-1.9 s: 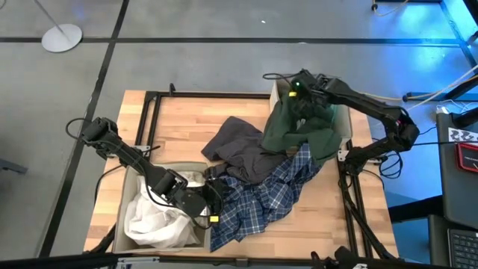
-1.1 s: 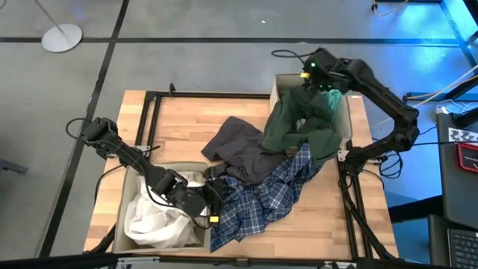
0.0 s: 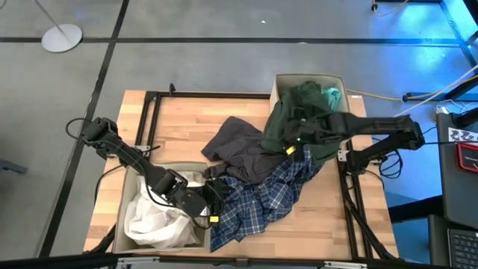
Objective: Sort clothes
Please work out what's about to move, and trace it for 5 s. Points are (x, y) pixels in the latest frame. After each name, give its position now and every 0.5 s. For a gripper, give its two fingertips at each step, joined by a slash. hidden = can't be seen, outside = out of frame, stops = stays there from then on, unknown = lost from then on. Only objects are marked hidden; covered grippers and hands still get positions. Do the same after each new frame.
dark green garment: (301, 123) (301, 123) (301, 120) (310, 107) (315, 99) (311, 102) (308, 109) stops
robot's right gripper: (282, 141)/(282, 128) (278, 137)/(279, 127) (282, 123)/(282, 122) (312, 81)/(312, 81) (326, 48)/(327, 48) (314, 85)/(314, 85) (312, 102)/(312, 102) (313, 95)/(321, 88) (308, 96)/(318, 87) (287, 140)/(289, 126) (278, 188)/(275, 173)

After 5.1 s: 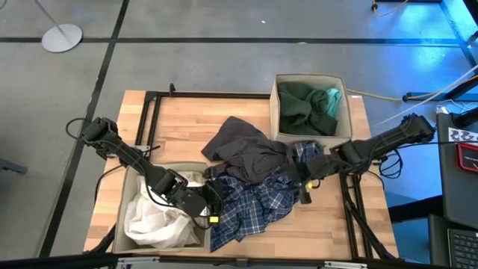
blue plaid shirt: (263, 194) (263, 194) (263, 194) (262, 195) (261, 195) (261, 195) (263, 195) (270, 187) (281, 170) (296, 146) (311, 122)
robot's right gripper: (277, 190)/(273, 175) (275, 202)/(269, 188) (263, 201)/(259, 188) (250, 202)/(244, 190) (247, 203)/(242, 192) (248, 201)/(247, 200) (254, 200)/(254, 199) (267, 175)/(267, 174) (298, 111)/(298, 110) (346, 42)/(347, 40) (339, 52)/(340, 51)

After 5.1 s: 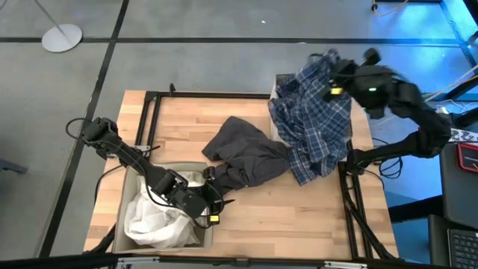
blue plaid shirt: (314, 117) (312, 129) stops
robot's right gripper: (331, 60)/(333, 59) (309, 87)/(309, 86) (300, 109)/(301, 109) (297, 116)/(298, 115) (298, 100)/(306, 94) (315, 101)/(325, 92) (327, 133)/(335, 124) (324, 159)/(332, 149) (325, 157)/(335, 148) (322, 150)/(326, 146) (323, 157)/(323, 157)

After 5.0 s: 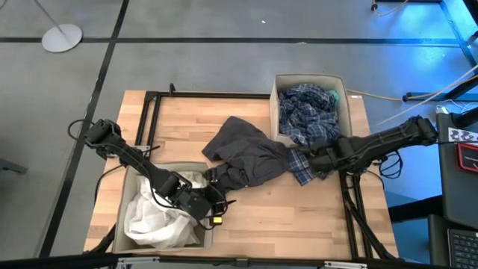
blue plaid shirt: (313, 132) (309, 122) (319, 104) (318, 100) (314, 109) stops
robot's left gripper: (235, 190)/(236, 200) (235, 190)/(236, 200) (235, 190)/(236, 200) (235, 190)/(236, 200) (235, 190)/(236, 200) (235, 191)/(236, 200) (235, 191)/(236, 200) (235, 190)/(236, 200) (235, 192)/(236, 202) (235, 192)/(236, 202) (242, 178)/(242, 188)
robot's right gripper: (323, 157)/(323, 157) (312, 124)/(312, 124) (348, 58)/(348, 57) (345, 36)/(345, 36) (323, 66)/(324, 66) (308, 103)/(308, 103) (304, 102)/(309, 97) (300, 92)/(308, 85) (302, 113)/(309, 105) (305, 118)/(311, 111) (314, 107)/(320, 98)

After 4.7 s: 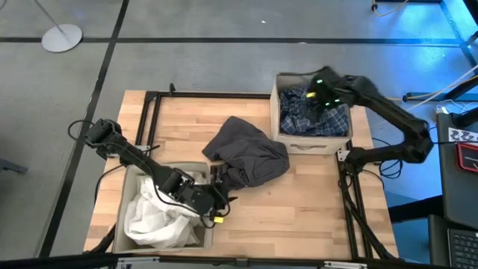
robot's left gripper: (238, 187)/(238, 197) (241, 172)/(241, 183) (234, 163)/(235, 173) (233, 160)/(234, 169) (231, 165)/(232, 175) (231, 165)/(231, 175) (231, 166)/(231, 175) (231, 166)/(231, 175) (236, 166)/(237, 175) (242, 166)/(242, 178) (244, 168)/(243, 184)
robot's right gripper: (309, 109)/(316, 101) (311, 128)/(313, 118) (283, 173)/(282, 161) (261, 176)/(261, 163) (257, 182)/(256, 165) (256, 177)/(255, 161) (255, 175)/(255, 167) (256, 180)/(256, 179) (255, 179)/(255, 177) (253, 177)/(253, 176) (250, 173)/(251, 171)

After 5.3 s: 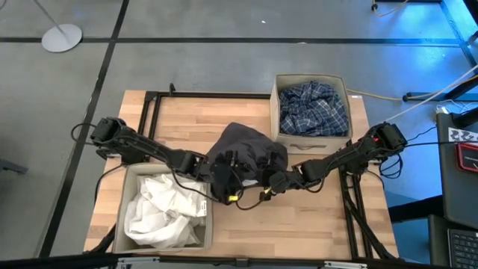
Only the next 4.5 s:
robot's left gripper: (249, 171)/(247, 186) (247, 167)/(246, 182) (248, 162)/(248, 177) (248, 162)/(248, 177) (245, 171)/(244, 186) (248, 166)/(248, 181) (250, 167)/(249, 182) (249, 168)/(248, 182) (249, 173)/(248, 178) (251, 174)/(251, 177)
robot's right gripper: (249, 171)/(250, 170) (248, 170)/(249, 168) (243, 173)/(243, 172) (242, 174)/(242, 172) (245, 164)/(246, 162) (241, 175)/(241, 174) (235, 178)/(235, 176) (235, 178)/(235, 176) (235, 180)/(235, 175) (242, 179)/(242, 169)

